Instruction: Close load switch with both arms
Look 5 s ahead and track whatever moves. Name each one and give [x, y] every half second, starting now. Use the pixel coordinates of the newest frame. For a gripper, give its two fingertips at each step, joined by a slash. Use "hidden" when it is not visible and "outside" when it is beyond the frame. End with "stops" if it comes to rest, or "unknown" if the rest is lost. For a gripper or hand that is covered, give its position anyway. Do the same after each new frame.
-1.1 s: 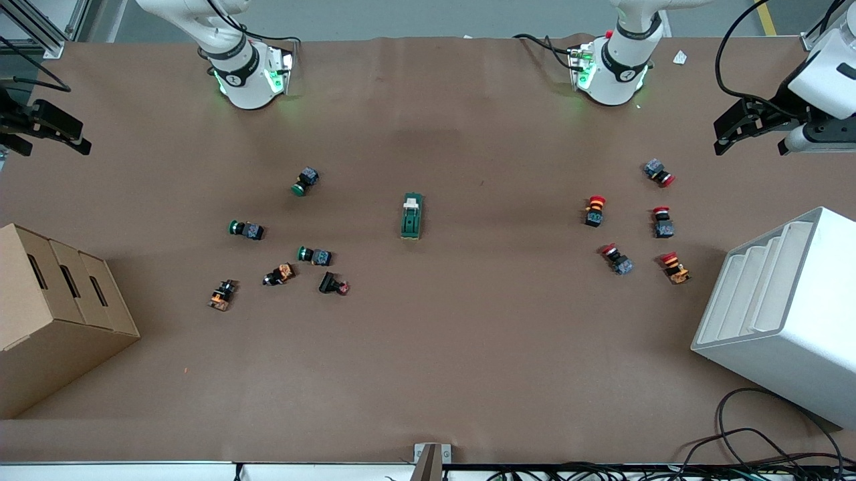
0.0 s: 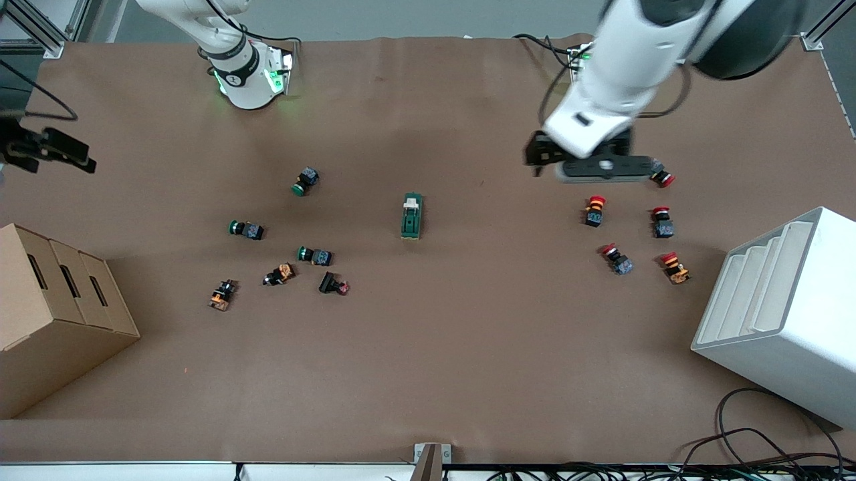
robot's left gripper: [536, 173]/[587, 172] [446, 177]/[488, 170] [411, 185]/[446, 176] [398, 189]/[431, 184] [395, 190]/[428, 191] [399, 197]/[431, 200] [401, 199]/[433, 202] [402, 201]/[434, 203] [400, 205]/[432, 206] stops
robot's right gripper: [40, 168]/[93, 168] [126, 186]/[169, 202] [250, 205]/[279, 230] [331, 205]/[356, 229] [379, 206]/[402, 227] [402, 201]/[425, 221] [410, 199]/[431, 219] [410, 201]/[430, 224] [410, 222]/[428, 245] [409, 233]/[426, 257] [366, 260]/[385, 287]

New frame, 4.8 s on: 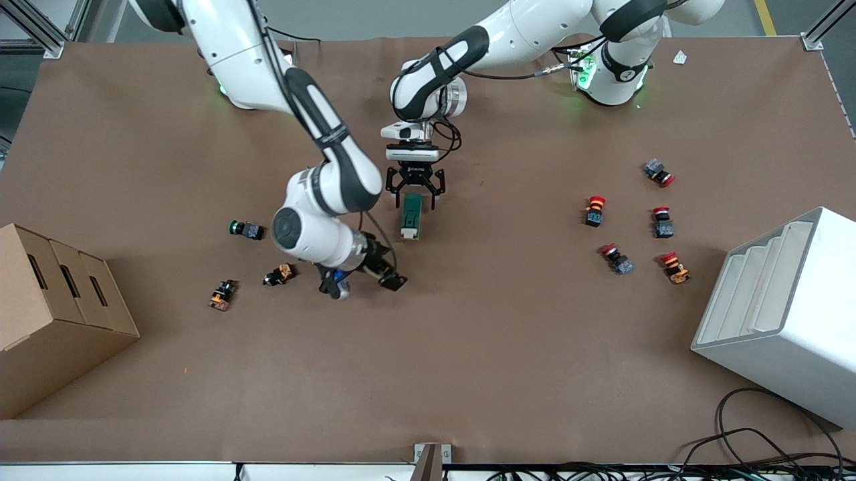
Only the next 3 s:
robot's left gripper: [399, 208]/[432, 209] [387, 201]/[423, 196] [407, 217]/[448, 204] [504, 241]/[555, 224] [632, 214]/[689, 204] [695, 168]/[756, 164] [703, 149]/[759, 146]
robot's right gripper: [387, 253]/[404, 280] [292, 285]/[320, 308] [152, 279]/[191, 288] [78, 244]/[125, 250] [47, 216]/[96, 222] [31, 211]/[83, 218] [22, 201]/[76, 207]

